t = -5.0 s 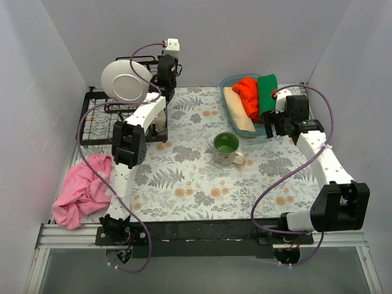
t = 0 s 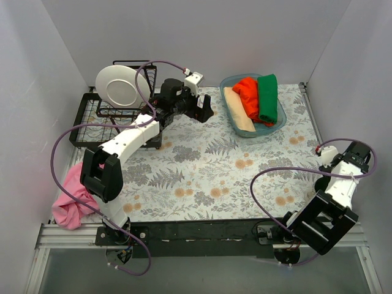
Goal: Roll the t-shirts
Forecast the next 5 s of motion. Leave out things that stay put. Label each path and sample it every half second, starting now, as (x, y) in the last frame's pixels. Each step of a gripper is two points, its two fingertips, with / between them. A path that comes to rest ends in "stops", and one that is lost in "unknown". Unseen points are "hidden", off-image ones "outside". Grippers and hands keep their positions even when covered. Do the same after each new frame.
blue plastic bin: (253, 105) (253, 105) (253, 105) (261, 102) (267, 100) (277, 100) (287, 100) (294, 100) stops
rolled cream t-shirt: (238, 110) (238, 110) (238, 110) (245, 104) (250, 102) (262, 105) (271, 104) (278, 104) stops
rolled orange t-shirt: (249, 99) (249, 99) (249, 99) (260, 96) (265, 94) (275, 94) (284, 94) (291, 95) stops
rolled green t-shirt: (268, 98) (268, 98) (268, 98) (278, 98) (284, 96) (294, 93) (303, 94) (311, 95) stops
robot's left gripper: (197, 103)/(214, 113) (198, 100)/(216, 110) (193, 104)/(210, 111) (191, 104)/(209, 111) (191, 103)/(209, 111) (191, 103)/(209, 110) (192, 104)/(210, 111) (194, 104)/(211, 111) (194, 108)/(210, 117) (155, 131)/(167, 150) (93, 168)/(110, 177)
robot's right gripper: (335, 191)/(342, 188) (326, 139)/(345, 129) (261, 133)/(269, 124) (258, 131)/(259, 128) (266, 129)/(267, 126) (291, 129)/(292, 126) (300, 128)/(300, 128) (303, 129)/(303, 129) (302, 129)/(306, 122) (259, 132)/(265, 122) (247, 135)/(254, 123)

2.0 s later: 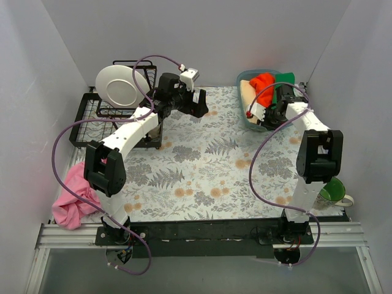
blue plastic bin: (267, 100) (277, 100) (287, 100) (294, 100) stops
rolled cream t-shirt: (250, 102) (263, 105) (272, 104) (279, 104) stops
rolled orange t-shirt: (265, 94) (276, 94) (285, 94) (291, 95) stops
rolled green t-shirt: (284, 96) (295, 93) (304, 94) (311, 95) stops
pink t-shirt: (83, 192) (83, 192) (83, 192) (83, 192) (83, 192) (83, 192) (83, 192) (83, 192) (111, 186) (166, 179) (194, 173)
robot's left gripper: (191, 103)/(209, 110) (191, 103)/(209, 110) (192, 104)/(210, 111) (194, 104)/(211, 111) (193, 109)/(208, 120) (143, 140)/(155, 158) (91, 168)/(109, 177) (97, 184)/(103, 186) (140, 152)/(141, 153) (230, 136)/(236, 145) (198, 145)/(210, 163)
robot's right gripper: (269, 129)/(270, 126) (294, 129)/(294, 126) (301, 128)/(301, 128) (303, 128)/(303, 128) (299, 128)/(304, 119) (257, 135)/(262, 124) (246, 133)/(253, 121) (244, 126)/(251, 116) (247, 139)/(254, 129) (282, 131)/(292, 124) (262, 147)/(270, 140)

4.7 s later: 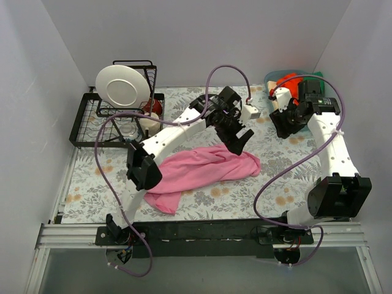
pink t-shirt: (194, 173) (194, 173) (194, 173) (187, 171) (183, 169) (184, 168) stops
robot's left gripper: (230, 140)/(240, 154) (169, 172)/(179, 192) (151, 169)/(164, 183) (150, 158)/(163, 174) (153, 146)/(164, 165) (163, 147)/(174, 164) (163, 164)/(173, 179) (160, 164)/(172, 178) (157, 166)/(168, 180) stops
robot's right gripper: (279, 135)/(289, 128) (243, 156)/(247, 147) (251, 181)/(250, 170) (236, 164)/(236, 164) (223, 125)/(224, 124) (260, 131)/(265, 125) (233, 172)/(232, 163) (224, 167)/(221, 159) (222, 170)/(219, 163) (221, 168)/(219, 163) (219, 160)/(219, 160)

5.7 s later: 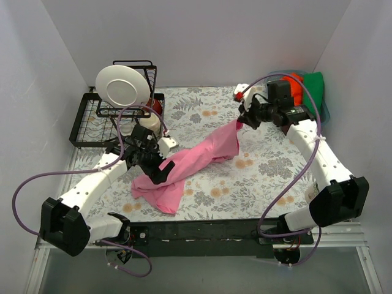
pink t-shirt: (187, 165) (197, 159) (205, 156) (209, 154) (225, 146) (220, 163) (219, 164) (218, 164) (217, 163) (215, 159) (220, 168)
robot's left gripper: (155, 165)/(166, 180) (166, 185)/(172, 200) (154, 169)/(165, 185) (162, 172)/(162, 173) (166, 147)/(166, 149) (175, 138)/(181, 149) (191, 148)/(195, 155) (182, 155)/(192, 168) (188, 159)/(191, 164) (186, 144)/(186, 145) (175, 154)/(175, 156)
robot's right gripper: (238, 119)/(238, 119) (261, 110)/(261, 110) (270, 101)/(270, 101) (273, 101)/(273, 101) (292, 102)/(292, 102) (270, 105)/(270, 105) (268, 109)/(268, 109) (268, 114)/(268, 114) (268, 117)/(268, 117) (276, 111)/(276, 111) (291, 115)/(291, 115)

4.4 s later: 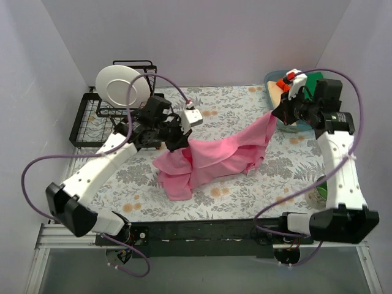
pink t-shirt: (214, 157) (219, 167) (215, 173) (215, 172) (217, 170) (219, 167) (219, 165) (219, 165) (219, 165) (225, 145) (231, 121)
robot's left gripper: (188, 144)/(189, 145) (172, 158)/(173, 160) (177, 137)/(189, 150) (180, 198)/(181, 215) (181, 210)/(181, 211) (174, 144)/(178, 151) (167, 137)/(178, 148) (164, 175)/(176, 181) (173, 178)/(174, 179) (161, 116)/(163, 117) (131, 75)/(133, 76)
robot's right gripper: (273, 111)/(273, 111) (293, 120)/(293, 120) (275, 112)/(275, 112) (274, 116)/(274, 116) (272, 120)/(272, 120) (272, 115)/(272, 115) (271, 114)/(271, 114) (271, 116)/(271, 116) (271, 116)/(271, 116) (284, 83)/(284, 83) (326, 44)/(326, 44)

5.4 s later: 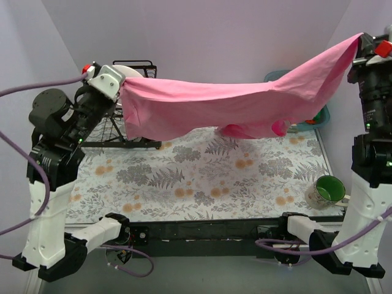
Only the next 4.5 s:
pink t-shirt: (236, 104) (230, 160) (224, 174) (221, 176) (221, 176) (221, 176) (221, 176) (219, 168) (217, 151) (218, 128)
robot's left gripper: (121, 75)/(123, 76) (152, 142)/(153, 143) (162, 151)/(171, 158) (155, 163)/(169, 165) (152, 181)/(161, 175) (159, 174)/(165, 170) (158, 178)/(164, 173) (163, 174)/(164, 174) (146, 122)/(147, 122) (120, 92)/(121, 92)
robot's right gripper: (365, 32)/(365, 32) (313, 88)/(313, 88) (277, 125)/(277, 125) (275, 123)/(275, 123) (276, 119)/(276, 119) (276, 122)/(276, 122) (276, 122)/(276, 122) (276, 122)/(276, 122) (297, 90)/(297, 90) (338, 57)/(338, 57)

